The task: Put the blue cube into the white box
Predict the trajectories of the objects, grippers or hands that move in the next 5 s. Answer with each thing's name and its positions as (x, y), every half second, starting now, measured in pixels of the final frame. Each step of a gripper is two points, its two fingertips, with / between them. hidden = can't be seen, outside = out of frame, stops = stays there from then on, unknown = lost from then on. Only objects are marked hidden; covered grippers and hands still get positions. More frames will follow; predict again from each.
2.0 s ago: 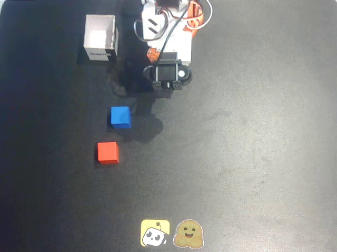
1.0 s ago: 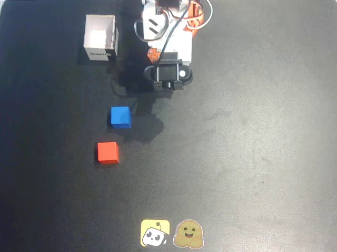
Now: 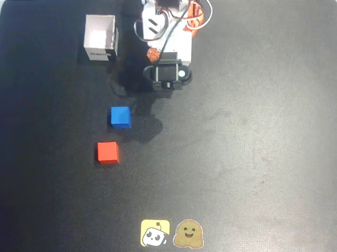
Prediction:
gripper: (173, 86)/(173, 86) (171, 87)/(171, 87) (154, 96)/(153, 96) (130, 113)/(129, 113) (118, 118)/(115, 117) (119, 119)/(115, 118) (125, 125)/(106, 120) (129, 124)/(101, 119) (133, 122)/(105, 117) (136, 122)/(109, 117) (133, 123)/(119, 121)

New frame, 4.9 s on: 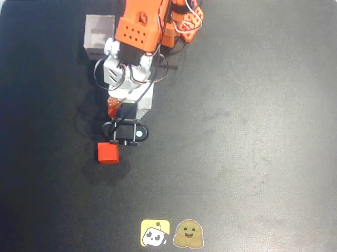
blue cube: (124, 117) (109, 93) (93, 69) (92, 49) (92, 30) (95, 23) (98, 20) (101, 20) (103, 33) hidden (104, 38)
gripper: (134, 123)/(120, 121) (128, 116)/(114, 113) (102, 85)/(88, 78) (88, 55)/(75, 45) (97, 34)/(85, 23) (91, 28)/(82, 16) (99, 25)/(90, 13) (102, 31)/(92, 18) (99, 32)/(94, 26) (96, 60)/(96, 60) (141, 90)/(141, 90)

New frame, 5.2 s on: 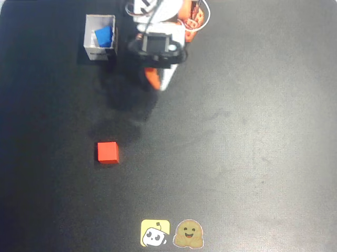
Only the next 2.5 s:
gripper: (158, 91)/(158, 91) (165, 79)/(165, 79) (163, 89)/(163, 89) (169, 86)/(169, 86) stops

